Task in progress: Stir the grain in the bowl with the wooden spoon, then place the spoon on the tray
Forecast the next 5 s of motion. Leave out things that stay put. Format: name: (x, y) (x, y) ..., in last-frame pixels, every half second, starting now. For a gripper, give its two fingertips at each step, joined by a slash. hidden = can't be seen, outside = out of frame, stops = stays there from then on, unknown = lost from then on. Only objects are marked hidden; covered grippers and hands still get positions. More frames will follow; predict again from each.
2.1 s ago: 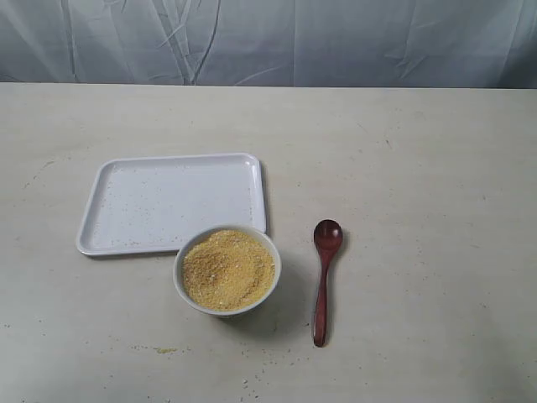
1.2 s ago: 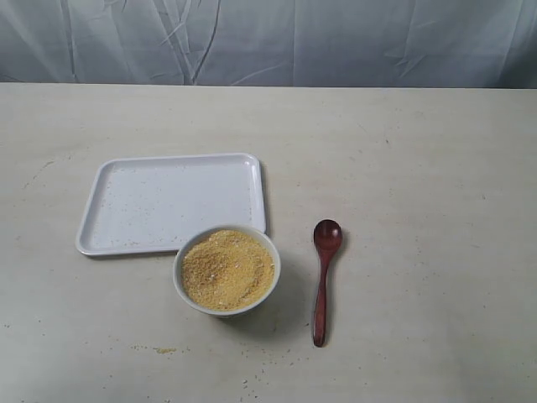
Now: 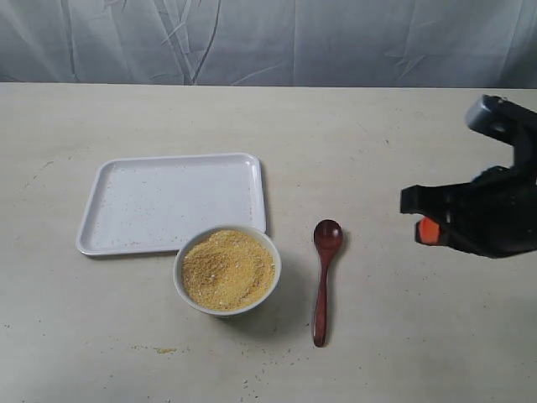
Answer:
dark red wooden spoon: (325, 275) (325, 275) (325, 275) (325, 275) (333, 264) (328, 252) (282, 262) (255, 263) (248, 259) stops
robot's right gripper: (419, 232)/(419, 232) (346, 255)/(346, 255) (322, 279)/(324, 280) (305, 283)/(334, 287) (319, 293)/(330, 294) (333, 230)/(343, 223) (283, 272)/(284, 260) (287, 260)/(286, 247) (290, 238)/(289, 215) (311, 178)/(331, 172) (321, 251)/(339, 259)

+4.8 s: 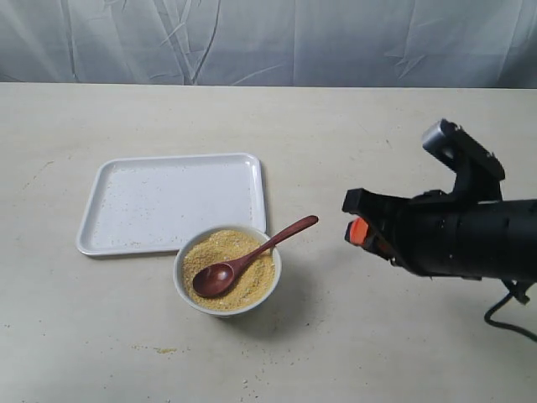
dark red wooden spoon: (248, 259) (248, 259) (248, 259) (248, 259) (248, 259) (248, 259) (252, 230) (256, 201) (270, 190) (243, 218) (220, 218)
robot's right gripper: (344, 230)/(363, 239) (308, 261)/(326, 268) (392, 154)/(412, 166) (346, 174)/(363, 188) (301, 224)/(321, 248) (279, 219)/(294, 246) (279, 220)/(282, 225) (270, 162)/(275, 166) (263, 155)/(270, 154) (224, 191)/(230, 188) (201, 153)/(208, 151)

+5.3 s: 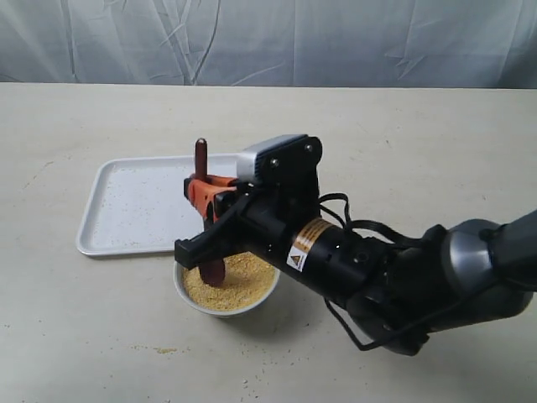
dark red wooden spoon: (207, 218) (221, 208) (241, 206) (236, 199) (221, 203) (232, 207) (243, 181) (220, 184) (197, 187) (188, 193) (198, 201)
robot's right gripper: (186, 187)/(193, 184) (205, 184)/(212, 182) (233, 159)/(240, 157) (212, 182)/(219, 179) (194, 166)/(201, 163) (220, 171)/(227, 169) (229, 175)/(236, 172) (198, 128)/(205, 124) (159, 139)/(162, 134) (157, 207)/(157, 190) (165, 161)/(170, 151)

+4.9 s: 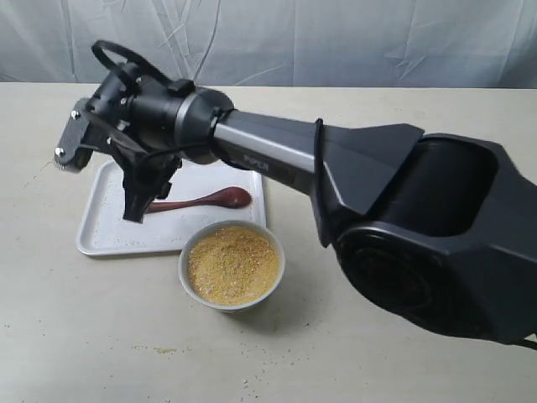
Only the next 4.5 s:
robot's right gripper: (156, 188)/(165, 155) (198, 167)/(199, 167) (419, 187)/(419, 187) outside outside outside outside outside outside outside

